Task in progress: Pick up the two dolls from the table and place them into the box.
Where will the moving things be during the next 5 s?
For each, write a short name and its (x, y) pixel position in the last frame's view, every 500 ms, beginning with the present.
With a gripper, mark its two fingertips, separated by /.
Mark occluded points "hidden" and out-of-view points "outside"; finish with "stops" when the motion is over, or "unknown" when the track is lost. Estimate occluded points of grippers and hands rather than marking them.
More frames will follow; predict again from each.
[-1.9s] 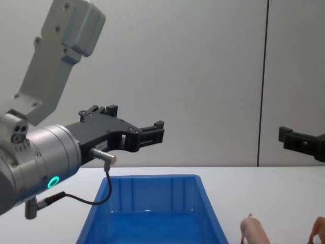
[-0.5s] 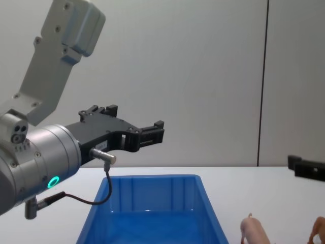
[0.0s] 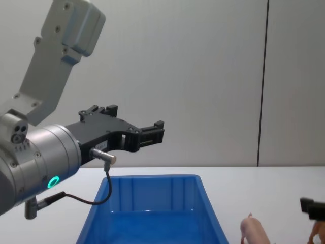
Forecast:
brown toy lion: (321, 233) (321, 233) (321, 233) (319, 209) (285, 159) (240, 188) (195, 218) (158, 241) (154, 241) (151, 241) (151, 241)
right gripper: (305, 205)/(324, 186) (315, 238)/(324, 219) (322, 243)/(324, 232) (318, 218)/(324, 207) (277, 165)/(298, 156) (240, 172)/(265, 160) (203, 179)/(231, 164) (181, 186)/(211, 169) (213, 196)/(246, 177) (242, 211)/(279, 191) (249, 239)/(286, 226)

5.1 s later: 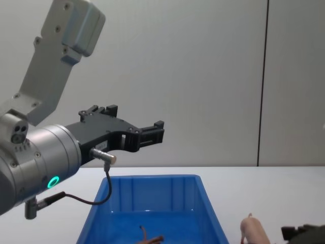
brown toy lion: (151, 241) (151, 241) (151, 241) (151, 241) (151, 241) (147, 241) (138, 241) stops
pink toy pig: (255, 234) (255, 233) (244, 199) (233, 164) (200, 176) (166, 224) (159, 229) stops
left gripper: (113, 109)/(159, 126) (113, 109)/(159, 126) (113, 109)/(159, 126) (113, 109)/(159, 126) (113, 109)/(159, 126) (113, 109)/(159, 126) (113, 109)/(159, 126) (106, 113)/(153, 129) (63, 139)/(114, 152) (11, 189)/(64, 199) (0, 227)/(44, 235)
right gripper: (249, 243)/(287, 233) (270, 243)/(289, 243) (257, 212)/(274, 209) (243, 180)/(259, 175) (215, 168)/(234, 160) (198, 178)/(224, 165) (212, 183)/(246, 165) (234, 188)/(269, 168) (244, 189)/(279, 169) (247, 190)/(282, 169) (248, 190)/(283, 169)

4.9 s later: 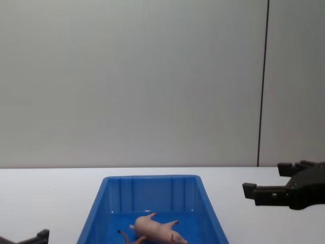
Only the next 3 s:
blue toy duck: hidden hidden hidden hidden (73, 174) (102, 201) (132, 228)
left gripper: (0, 227)/(44, 235) outside outside outside (62, 174)/(89, 182) (103, 148)/(138, 162) (143, 123)/(187, 141)

